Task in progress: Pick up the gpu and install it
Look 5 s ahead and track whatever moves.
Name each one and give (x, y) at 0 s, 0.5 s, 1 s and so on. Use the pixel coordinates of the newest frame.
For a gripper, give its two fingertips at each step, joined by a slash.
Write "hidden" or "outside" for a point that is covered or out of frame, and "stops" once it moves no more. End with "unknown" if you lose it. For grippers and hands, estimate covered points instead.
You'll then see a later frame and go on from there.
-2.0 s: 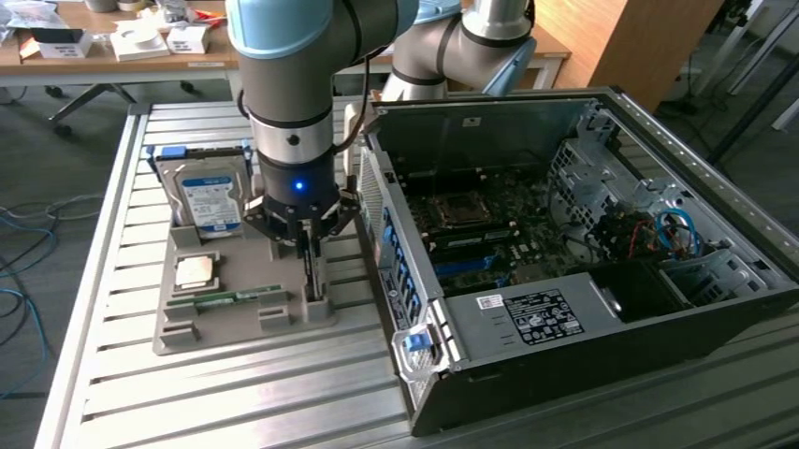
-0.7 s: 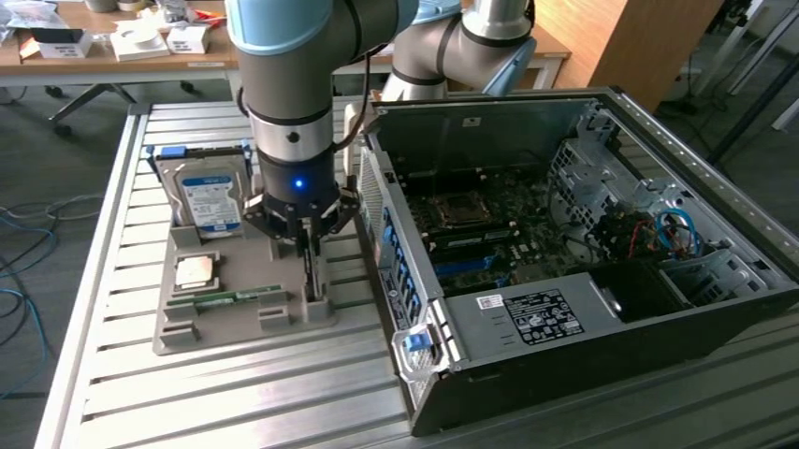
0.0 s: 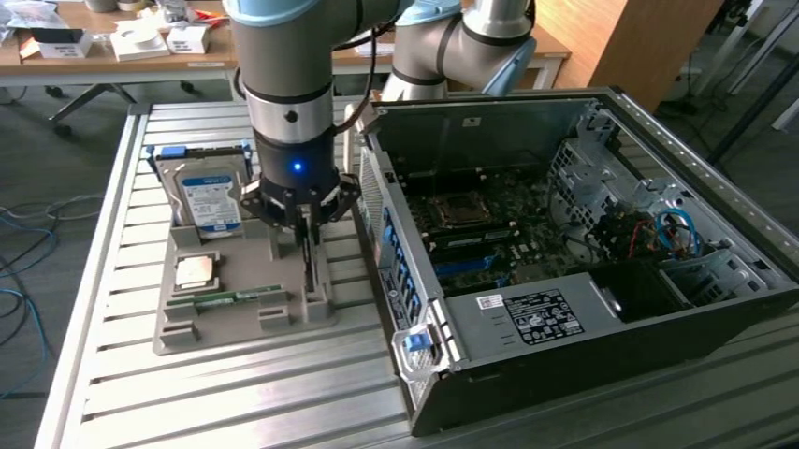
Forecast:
black graphics card: (310, 251) (308, 241) (307, 230) (306, 220) (305, 205) (304, 191) (303, 176) (302, 159) (300, 143) (299, 128) (298, 116)
gripper: (317, 242)/(304, 243) (316, 233)/(303, 234) (316, 222)/(302, 224) (314, 211)/(300, 212) (313, 199)/(299, 201) (312, 188)/(297, 189) (311, 174)/(296, 176) (310, 159)/(294, 160) (309, 142)/(292, 143) (307, 126)/(290, 127) (306, 116)/(289, 116)

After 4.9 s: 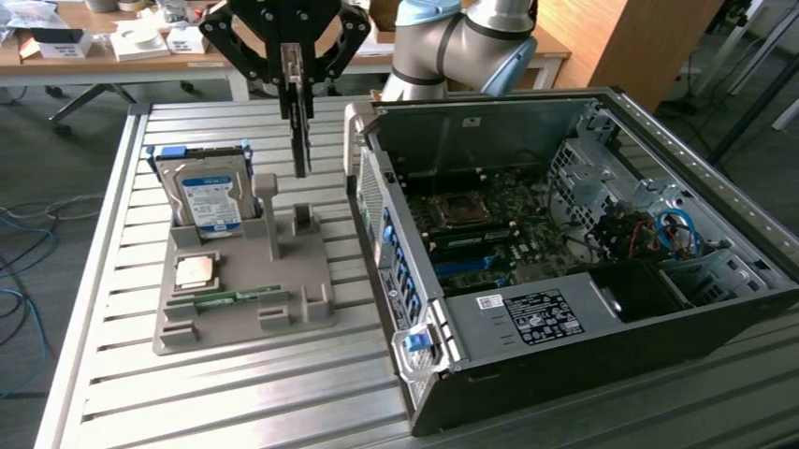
black graphics card: (298, 116) (298, 115) (303, 115) (313, 115) (331, 114) (349, 113) (368, 113) (388, 112) (406, 112) (423, 111) (441, 110)
gripper: (306, 117)/(289, 117) (306, 115)/(289, 116) (308, 115)/(290, 116) (317, 114)/(300, 115) (332, 113)/(315, 114) (350, 111)/(333, 112) (368, 110)/(352, 111) (388, 108)/(372, 109) (407, 107)/(391, 107) (425, 105)/(409, 106) (442, 104)/(427, 104)

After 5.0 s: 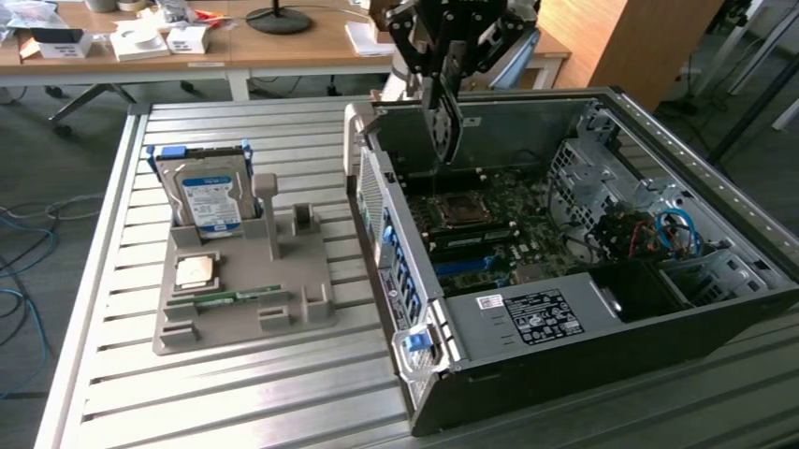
black graphics card: (441, 110) (458, 108) (474, 107) (491, 105) (508, 104) (520, 103) (532, 102) (543, 101) (549, 101) (553, 101) (556, 100)
gripper: (442, 104)/(427, 104) (459, 102)/(445, 103) (477, 101)/(462, 102) (494, 100)/(480, 100) (511, 98)/(498, 99) (526, 97)/(513, 98) (538, 96)/(525, 97) (549, 95)/(536, 96) (555, 95)/(542, 95) (560, 94)/(547, 95) (565, 94)/(552, 95)

